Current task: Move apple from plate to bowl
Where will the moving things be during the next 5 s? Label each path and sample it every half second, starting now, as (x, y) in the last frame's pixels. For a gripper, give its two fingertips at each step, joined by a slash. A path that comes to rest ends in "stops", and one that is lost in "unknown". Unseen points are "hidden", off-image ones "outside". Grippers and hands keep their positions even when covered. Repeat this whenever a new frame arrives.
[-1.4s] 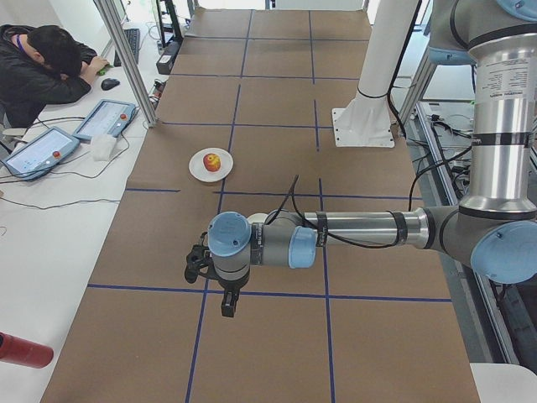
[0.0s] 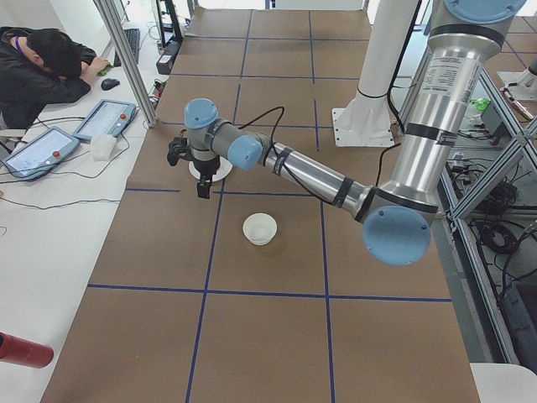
red-yellow apple: hidden hidden hidden (212, 162) (212, 162) (212, 162) (216, 166) (229, 179) (246, 199) (262, 222) (261, 224)
robot's left gripper: (206, 199)/(213, 177) (201, 173)/(203, 155) (203, 162)/(203, 147) (209, 163)/(209, 148) (213, 168)/(213, 154) (213, 173)/(213, 159) (211, 171)/(211, 159) (215, 178)/(218, 165) (248, 213)/(250, 197) (260, 233)/(260, 216) (259, 236)/(259, 220)

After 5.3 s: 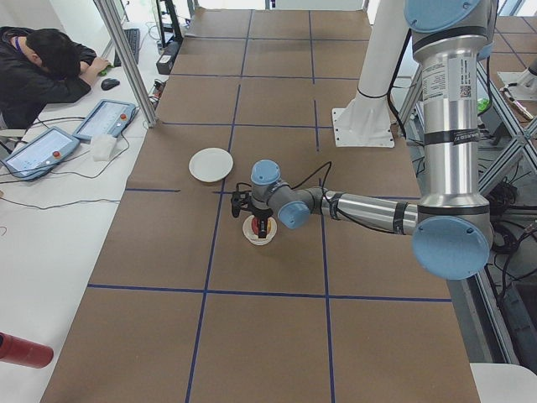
robot's left gripper: (261, 236)/(261, 220) (261, 237)/(261, 218) (261, 234)/(261, 213) (243, 225)/(248, 204) (219, 233)/(231, 211) (229, 282)/(236, 252) (247, 308)/(248, 275) (247, 317)/(249, 284) (245, 302)/(248, 271) stops

